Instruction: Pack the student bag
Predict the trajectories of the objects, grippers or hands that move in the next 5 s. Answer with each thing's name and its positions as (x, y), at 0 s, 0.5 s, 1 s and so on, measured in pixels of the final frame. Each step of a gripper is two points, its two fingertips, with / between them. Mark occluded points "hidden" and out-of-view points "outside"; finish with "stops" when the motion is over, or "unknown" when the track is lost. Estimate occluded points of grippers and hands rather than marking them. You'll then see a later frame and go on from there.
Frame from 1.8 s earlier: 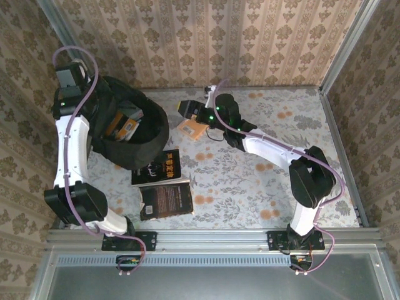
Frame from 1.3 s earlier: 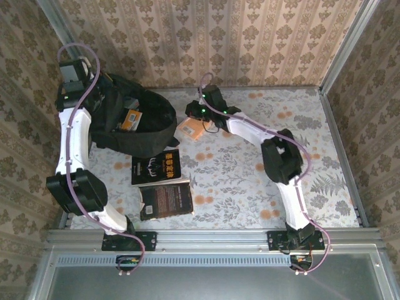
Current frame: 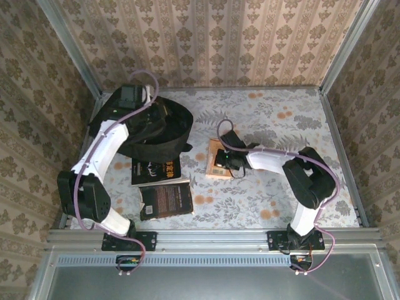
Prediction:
orange paperback book: (220, 159) (220, 171) (220, 171) (220, 171) (222, 170) (220, 169) (221, 168) (222, 161) (218, 153) (212, 154) (207, 156)
left gripper: (166, 112)/(164, 115) (199, 131)/(195, 133) (215, 161)/(208, 163) (216, 164)/(210, 168) (216, 163)/(211, 168) (214, 162)/(209, 166) (215, 162)/(211, 166) (215, 156)/(211, 160) (211, 149)/(208, 152) (207, 150)/(203, 153) (202, 151)/(199, 153)
right gripper: (216, 163)/(218, 164) (226, 160)/(229, 163) (231, 163)/(238, 170) (230, 166)/(237, 174) (228, 166)/(235, 173) (227, 165)/(233, 172) (224, 166)/(229, 171) (221, 161)/(224, 164) (217, 154)/(220, 157) (211, 156)/(215, 159) (206, 159)/(210, 161)

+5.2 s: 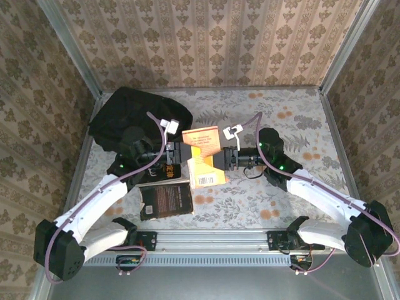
black backpack: (141, 125) (141, 125) (141, 125) (141, 125) (141, 125) (141, 125) (141, 125) (147, 127) (160, 128) (176, 130) (200, 137)
orange paperback book: (204, 157) (193, 138) (190, 133) (195, 135) (218, 140) (241, 144) (244, 148) (239, 151) (227, 150) (222, 146) (228, 143)
left gripper: (201, 151)/(197, 154) (189, 135)/(186, 138) (186, 130)/(183, 133) (183, 131)/(180, 137) (186, 137)/(181, 142) (189, 141)/(183, 141) (183, 136)/(178, 135) (173, 123)/(170, 124) (170, 108)/(169, 110) (180, 105)/(178, 107) (202, 108)/(200, 110)
right gripper: (204, 160)/(208, 162) (201, 153)/(204, 156) (198, 146)/(200, 150) (203, 145)/(205, 148) (223, 149)/(225, 152) (243, 153)/(245, 156) (248, 156)/(250, 158) (243, 157)/(245, 160) (233, 156)/(235, 158) (229, 154)/(231, 157) (235, 154)/(237, 156)

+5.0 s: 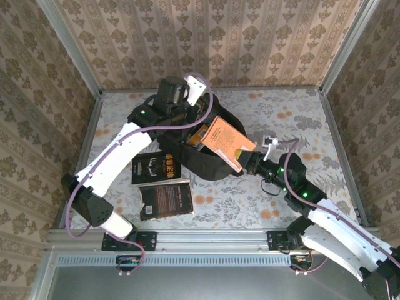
black backpack: (200, 137) (203, 142) (202, 143) (204, 141) (204, 137) (208, 134) (211, 134) (211, 133) (211, 133) (212, 132) (217, 126)
orange paperback book: (228, 143) (221, 151) (210, 144) hidden hidden hidden hidden hidden hidden hidden hidden
worn dark brown book: (166, 200) (166, 200) (166, 200) (166, 200) (166, 200) (166, 200) (166, 200) (166, 200) (166, 200) (176, 195) (192, 192)
left gripper: (202, 108)/(200, 110) (211, 121)/(209, 122) (214, 124)/(212, 126) (211, 117)/(209, 119) (207, 111)/(205, 112) (222, 113)/(219, 115) (196, 118)/(175, 113) (161, 168)/(154, 170) (158, 191)/(147, 199) (171, 189)/(156, 198) (186, 173)/(169, 180)
right gripper: (235, 154)/(237, 156) (227, 155)/(229, 157) (214, 144)/(216, 147) (204, 132)/(208, 134) (209, 136)/(222, 133) (233, 144)/(249, 139) (227, 157)/(242, 150) (199, 180)/(205, 182) (180, 189)/(184, 191) (182, 183)/(186, 185) (199, 182)/(203, 185)

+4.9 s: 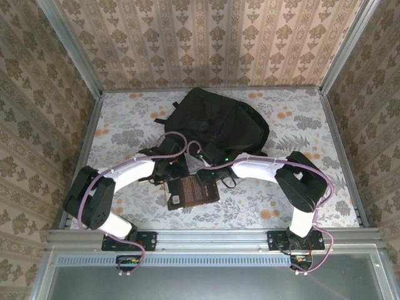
worn dark brown book: (193, 191) (192, 196) (195, 195) (193, 191) (197, 188) (200, 191) (201, 191) (203, 191) (202, 189) (200, 187) (199, 185)
black book with orange Chinese title: (162, 166) (163, 162) (166, 155) stops
left gripper: (184, 174)/(168, 181) (194, 171)/(174, 176) (189, 149)/(176, 153) (170, 164)/(157, 171) (175, 172)/(160, 181) (179, 183)/(158, 196) (183, 185)/(163, 199) (185, 184)/(166, 197) (189, 179)/(172, 191) (191, 175)/(176, 187) (191, 171)/(175, 183)
right gripper: (198, 180)/(201, 182) (204, 192)/(208, 194) (202, 189)/(206, 191) (186, 181)/(189, 184) (194, 176)/(198, 178) (200, 179)/(203, 181) (201, 179)/(204, 181) (203, 179)/(207, 181) (205, 178)/(209, 180) (207, 177)/(211, 180) (209, 177)/(214, 180)

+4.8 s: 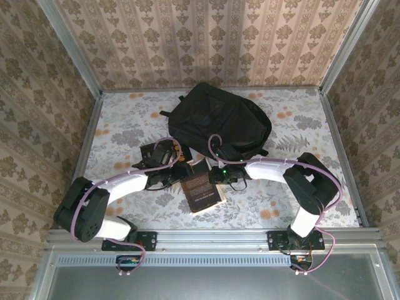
worn dark brown book: (199, 186) (199, 184) (196, 183) (194, 182) (194, 177) (177, 154) (168, 138) (168, 132) (167, 136) (196, 133) (244, 132)
left gripper: (193, 172)/(178, 183) (190, 170)/(171, 183) (187, 175)/(166, 190) (186, 177)/(173, 187) (186, 169)/(182, 173) (170, 151)/(168, 155) (162, 138)/(160, 141) (159, 133)/(158, 136) (158, 137)/(157, 141) (171, 134)/(159, 139) (203, 136)/(189, 140)
right gripper: (209, 178)/(213, 180) (209, 175)/(215, 179) (207, 175)/(213, 180) (206, 177)/(212, 182) (204, 175)/(211, 181) (199, 161)/(205, 170) (191, 150)/(194, 162) (182, 143)/(186, 155) (183, 139)/(186, 145) (211, 133)/(214, 137) (254, 133)/(257, 135)

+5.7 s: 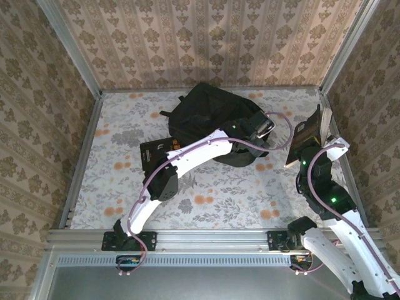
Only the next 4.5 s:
black backpack: (219, 124) (219, 126) (217, 133) (216, 139) (216, 138) stops
orange paperback book: hidden hidden (209, 131) (208, 139) (208, 139) (208, 140) (207, 141) (208, 139) stops
worn dark brown book: (309, 136) (292, 140) (261, 146) (237, 153) (237, 157) (235, 152) (231, 141) hidden hidden hidden
left gripper: (258, 152)/(254, 150) (239, 136)/(237, 137) (217, 112)/(215, 114) (215, 120)/(213, 122) (213, 119)/(211, 121) (215, 120)/(213, 122) (218, 121)/(216, 123) (219, 120)/(217, 121) (217, 116)/(215, 118) (223, 119)/(220, 121)
right gripper: (312, 137)/(314, 139) (295, 142)/(297, 143) (273, 148)/(275, 151) (252, 151)/(254, 154) (253, 158)/(255, 160) (251, 153)/(253, 156) (237, 136)/(239, 139) (217, 124)/(221, 127) (221, 123)/(230, 124) (234, 132)/(246, 132)

